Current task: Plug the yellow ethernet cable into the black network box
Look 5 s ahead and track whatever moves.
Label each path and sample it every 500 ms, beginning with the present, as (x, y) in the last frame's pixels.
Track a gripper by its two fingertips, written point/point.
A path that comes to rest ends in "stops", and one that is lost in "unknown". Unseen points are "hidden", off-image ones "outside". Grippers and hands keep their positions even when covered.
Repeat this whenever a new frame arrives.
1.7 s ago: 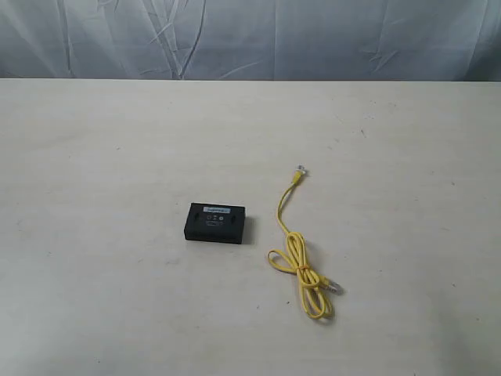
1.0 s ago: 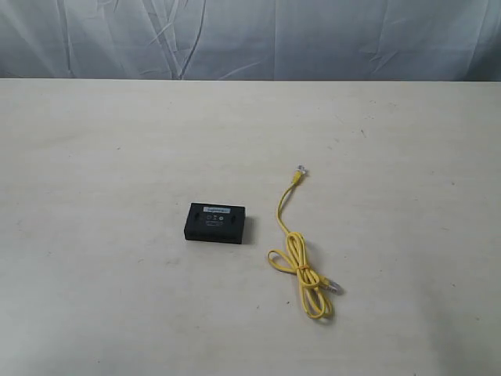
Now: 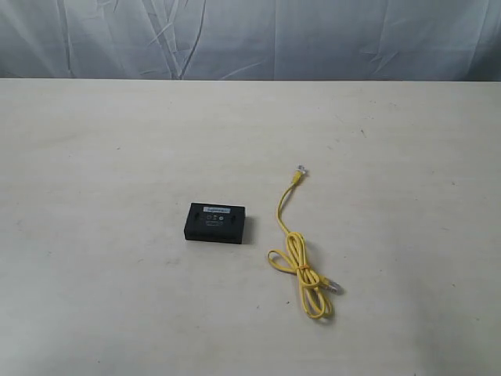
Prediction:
yellow ethernet cable: (301, 260) (301, 260) (301, 260) (301, 260) (301, 260) (302, 259) (307, 255) (312, 251) (314, 249) (317, 246) (318, 246)
robot's right gripper: outside (443, 154)/(443, 154) (288, 182)/(288, 182) (283, 194)/(283, 194) (277, 193)/(287, 196) (278, 189)/(289, 193) (278, 198)/(289, 202) (275, 187)/(286, 191) (269, 191)/(280, 195) (268, 194)/(280, 197) (267, 184)/(279, 186)

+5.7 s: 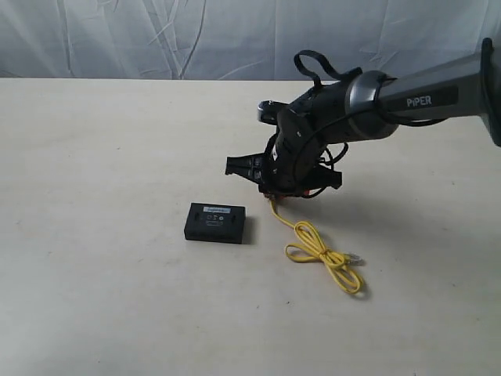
yellow ethernet cable: (318, 246) (323, 248) (361, 206) (346, 237) (344, 254) (348, 245) (352, 242) (348, 243) (344, 243) (357, 228) (342, 236)
robot's right gripper: (267, 195)/(279, 196) (276, 198)/(278, 198) (294, 193)/(296, 192) (278, 249)/(279, 247) (276, 274)/(276, 272) (280, 251)/(281, 249) (285, 249)/(286, 247) (279, 255)/(280, 253) (276, 256)/(277, 254) (292, 239)/(293, 237) (277, 252)/(278, 250)

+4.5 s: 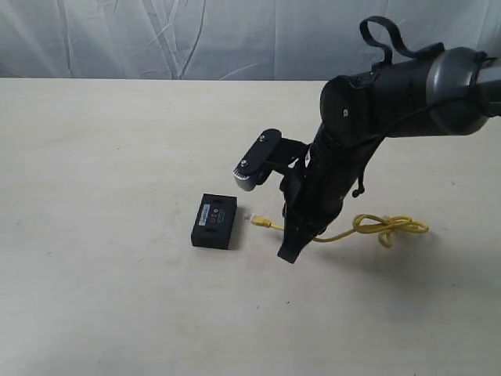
yellow ethernet cable: (357, 228) (342, 236) (340, 236) (337, 235) (335, 237) (339, 237) (343, 234) (332, 229) (342, 235) (347, 244) (342, 249)
robot's left gripper: outside outside outside outside outside outside outside outside (55, 150)/(55, 150) (171, 192)/(172, 192) (191, 210)/(191, 210)
robot's right gripper: (292, 239)/(293, 237) (277, 252)/(278, 250) (273, 254)/(273, 252) (271, 250)/(272, 248) (268, 253)/(269, 251) (272, 249)/(273, 247) (276, 242)/(277, 240) (265, 230)/(266, 228) (279, 244)/(280, 242) (278, 254)/(279, 252) (271, 257)/(272, 255)

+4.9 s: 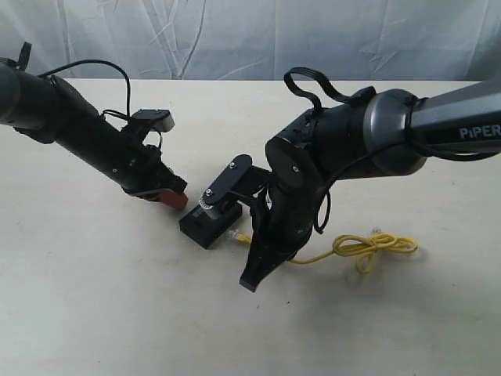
robot's left gripper: (189, 209)/(189, 209) (197, 219)/(198, 220) stops

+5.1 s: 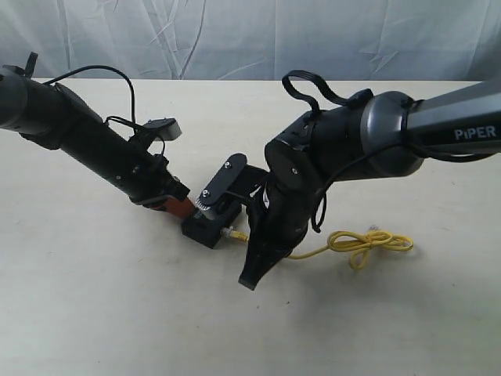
robot's left gripper: (198, 220)/(198, 220) (198, 222)/(198, 222) (198, 222)/(198, 222) (197, 227)/(198, 227) (192, 224)/(192, 224) (128, 124)/(128, 124) outside outside stops
robot's right gripper: (268, 254)/(269, 252) (260, 257)/(261, 255) (258, 258)/(259, 256) (247, 261)/(260, 240) (239, 245)/(259, 217) (298, 163)/(298, 162) (492, 95)/(492, 95) outside outside outside outside

